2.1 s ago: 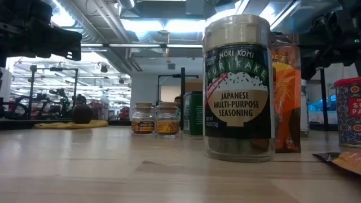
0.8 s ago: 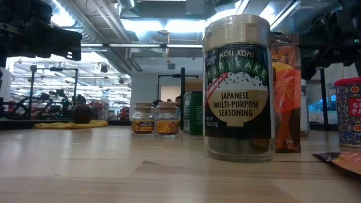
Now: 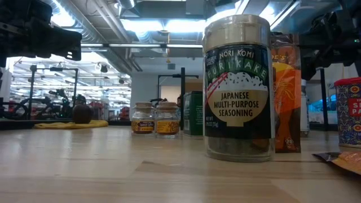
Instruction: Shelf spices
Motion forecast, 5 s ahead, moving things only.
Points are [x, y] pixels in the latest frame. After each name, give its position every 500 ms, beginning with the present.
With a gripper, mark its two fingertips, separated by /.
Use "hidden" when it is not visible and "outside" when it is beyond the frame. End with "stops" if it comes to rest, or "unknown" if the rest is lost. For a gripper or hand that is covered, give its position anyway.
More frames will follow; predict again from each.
robot's left gripper: [83, 40]/[82, 40] [83, 40]/[82, 40] [83, 39]/[83, 39] [88, 19]/[88, 19] outside outside outside outside stops
robot's right gripper: [276, 43]/[269, 61] [275, 40]/[268, 59] [277, 22]/[268, 44] [274, 15]/[267, 37] outside/[245, 14] outside outside [234, 3]/[228, 21] [242, 60]/[241, 65] [246, 85]/[243, 87] [244, 86]/[242, 86]

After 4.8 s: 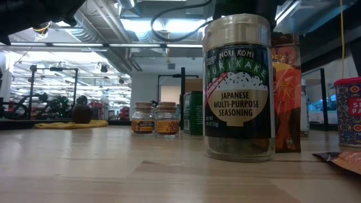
robot's right gripper: [245, 86]/[242, 86] [245, 86]/[241, 86] [242, 67]/[240, 69] [227, 28]/[225, 33] [217, 30]/[219, 32] [211, 38]/[214, 40] [237, 37]/[241, 39] [264, 48]/[273, 49] [269, 52]/[281, 52] [268, 54]/[280, 54] [269, 57]/[281, 56]

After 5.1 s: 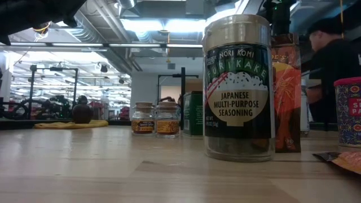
robot's right gripper: [268, 57]/[281, 56] [268, 57]/[282, 57] [264, 44]/[278, 45] [248, 35]/[260, 38] [246, 57]/[258, 57] [250, 64]/[262, 62] [254, 64]/[266, 60] [257, 64]/[269, 60] [257, 64]/[269, 60] [258, 64]/[270, 60] [260, 65]/[271, 61]

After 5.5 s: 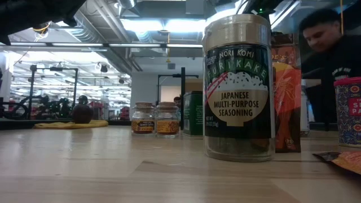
robot's right gripper: [260, 69]/[271, 64] [255, 61]/[266, 57] [258, 68]/[269, 63] [260, 69]/[271, 64] [258, 63]/[269, 59] [251, 27]/[260, 30] outside/[298, 8] outside outside outside outside

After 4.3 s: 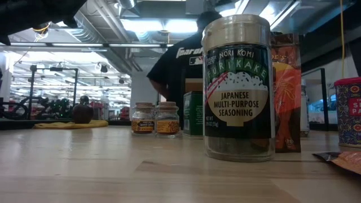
robot's left gripper: outside outside outside outside outside outside outside outside outside outside [94, 6]/[94, 6]
robot's right gripper: outside outside outside outside outside outside outside outside/[332, 34] outside outside outside

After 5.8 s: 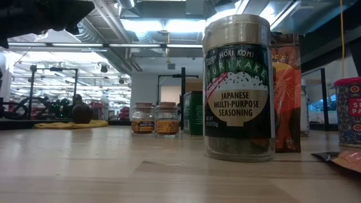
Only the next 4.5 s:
small glass spice jar: hidden hidden hidden hidden hidden hidden hidden hidden [130, 86] [125, 120]
robot's right gripper: outside outside outside outside outside outside outside [136, 15]/[143, 20] [125, 88]/[132, 88] [120, 116]/[130, 113]

